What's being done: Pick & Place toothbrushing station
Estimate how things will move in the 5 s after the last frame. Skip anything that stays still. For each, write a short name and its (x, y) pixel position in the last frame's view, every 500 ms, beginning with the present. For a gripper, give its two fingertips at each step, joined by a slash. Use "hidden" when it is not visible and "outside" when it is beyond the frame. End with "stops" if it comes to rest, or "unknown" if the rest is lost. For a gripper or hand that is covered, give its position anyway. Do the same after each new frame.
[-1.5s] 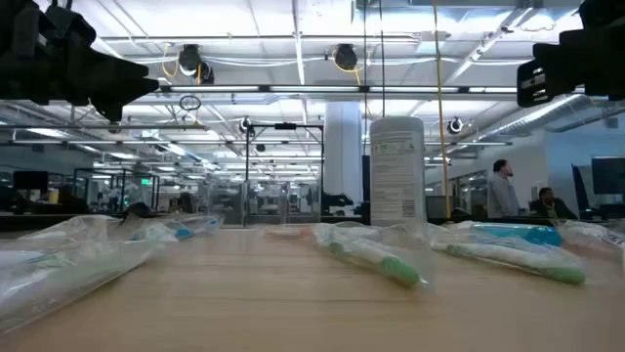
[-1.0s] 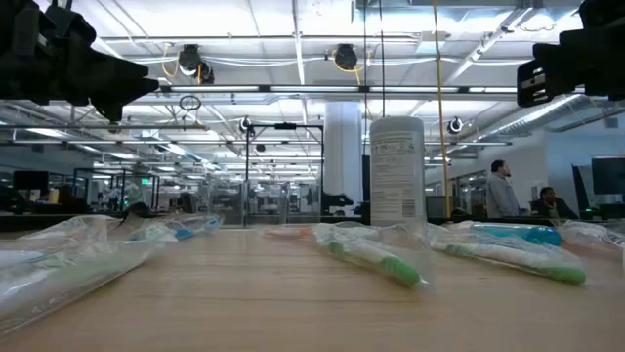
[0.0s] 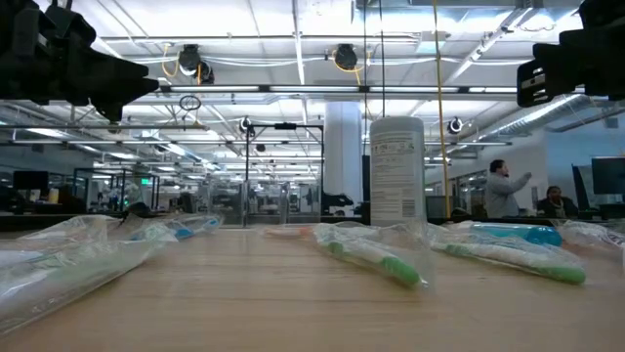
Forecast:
robot's left gripper: (159, 84)/(149, 72) (159, 84)/(149, 72) (159, 84)/(149, 72) (158, 85)/(147, 68) (160, 83)/(152, 67) (168, 97)/(170, 88) (145, 130)/(156, 124) (67, 148)/(84, 141) outside outside outside
robot's right gripper: (563, 64)/(540, 73) (563, 64)/(540, 73) (563, 64)/(540, 73) (563, 61)/(540, 73) (552, 60)/(532, 73) (512, 75)/(499, 88) (471, 100)/(462, 112) (442, 98)/(435, 110) (423, 104)/(418, 113) (419, 108)/(415, 116) (419, 108)/(415, 116)

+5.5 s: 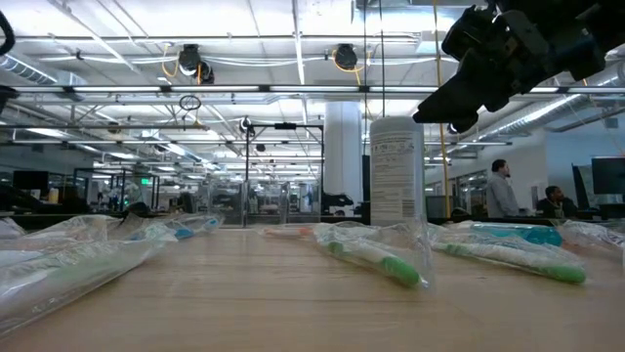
blue toothbrush in plastic wrapper: (29, 236) (29, 236) (22, 234) (15, 232) (10, 231) (12, 231) (26, 217) (110, 170) (194, 124) (266, 65) (250, 118)
robot's left gripper: outside outside outside outside outside outside (21, 220)/(22, 219) (185, 13)/(185, 12) (224, 59)/(227, 58) (297, 13)/(298, 12) (267, 88)/(267, 88)

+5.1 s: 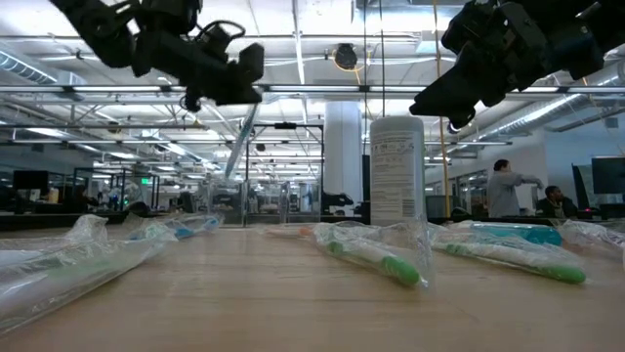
blue toothbrush in plastic wrapper: (243, 134) (222, 173) (215, 186) (216, 181) stops
robot's left gripper: (259, 100)/(259, 99) (252, 145)/(255, 144) (238, 150)/(249, 150) (236, 117)/(250, 116) (241, 82)/(254, 77) (227, 80)/(233, 70) (232, 94)/(239, 84) stops
robot's right gripper: (415, 100)/(411, 108) (414, 98)/(410, 106) (400, 62)/(397, 71) (394, 85)/(394, 89) (375, 77)/(376, 88) (380, 145)/(383, 156) (466, 203)/(477, 208) (462, 228)/(473, 235) (458, 238)/(463, 242) (442, 221)/(447, 227) (472, 155)/(480, 176)

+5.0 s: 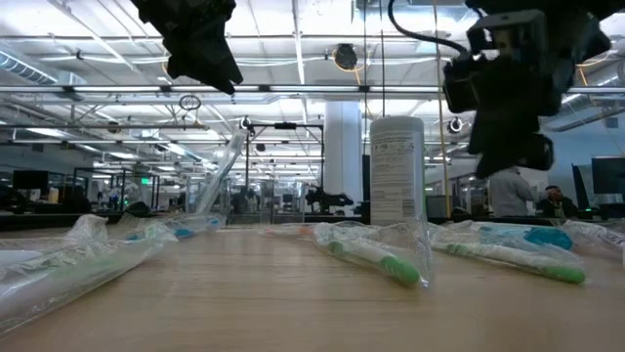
small teal mouthwash bottle: (520, 237) (520, 237) (520, 236) (487, 219) (423, 175) (346, 103) (353, 118) (353, 121) (352, 109) (345, 94) (343, 94)
robot's left gripper: (235, 93)/(242, 83) (237, 91)/(244, 81) (236, 91)/(244, 82) (236, 91)/(244, 82) (237, 91)/(244, 82) (268, 77)/(277, 63) (340, 108)/(352, 90) (326, 106)/(338, 89) (330, 109)/(343, 92) (339, 96)/(351, 78) (342, 92)/(348, 83)
robot's right gripper: (472, 155)/(480, 176) (488, 221)/(502, 232) (472, 240)/(486, 251) (454, 229)/(463, 239) (382, 154)/(386, 166) (335, 81)/(336, 90) (337, 90)/(338, 98) (339, 98)/(340, 107) (337, 85)/(337, 95) (333, 60)/(333, 71) (334, 63)/(333, 74)

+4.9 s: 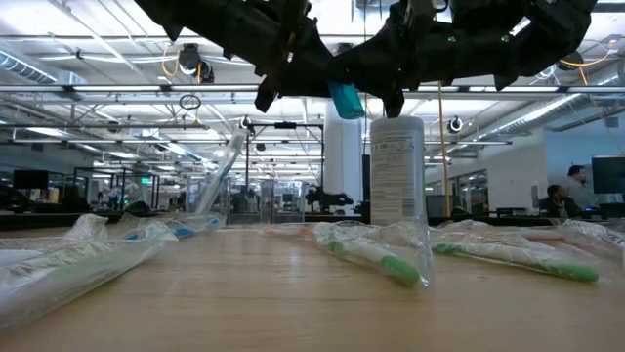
small teal mouthwash bottle: (344, 94) (342, 97) (324, 97) (286, 123) (250, 156) (250, 181) (249, 188) (245, 192) (241, 198) stops
robot's left gripper: (342, 92)/(348, 82) (341, 94)/(348, 84) (332, 95)/(339, 86) (256, 106)/(265, 104) (248, 153)/(258, 152) (245, 177)/(254, 178) (249, 186)/(258, 187) (246, 186)/(254, 188) (245, 185)/(256, 188) (244, 182)/(256, 185) (240, 142)/(253, 142)
robot's right gripper: (333, 62)/(333, 73) (334, 64)/(334, 79) (340, 69)/(340, 89) (368, 98)/(368, 115) (370, 102)/(370, 118) stops

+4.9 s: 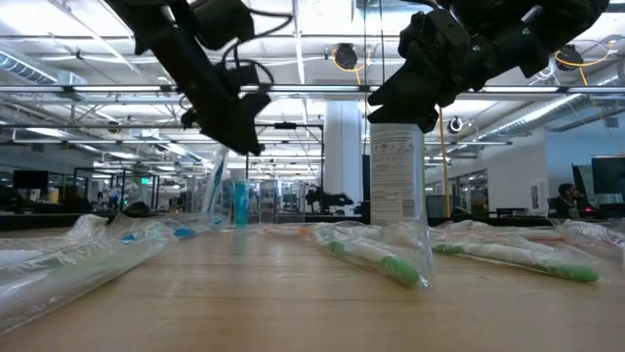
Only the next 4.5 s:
orange toothbrush in plastic wrapper: (485, 231) (485, 231) (485, 231) (485, 231) (485, 230) (482, 230) (407, 150) (364, 76) (298, 95) (282, 155)
robot's left gripper: (246, 152)/(258, 152) (237, 110)/(248, 105) (241, 110)/(253, 104) (244, 107)/(254, 103) (253, 96)/(263, 91) (255, 93)/(265, 89) (255, 93)/(265, 89) (250, 73)/(259, 66) (235, 57)/(243, 50) (231, 67)/(239, 60)
robot's right gripper: (370, 103)/(370, 119) (380, 121)/(380, 136) (439, 194)/(455, 198) (456, 201)/(477, 206) (463, 226)/(485, 230) (473, 231)/(476, 231) (377, 148)/(378, 149) (357, 50)/(358, 51) (286, 69)/(287, 69) (278, 132)/(279, 133)

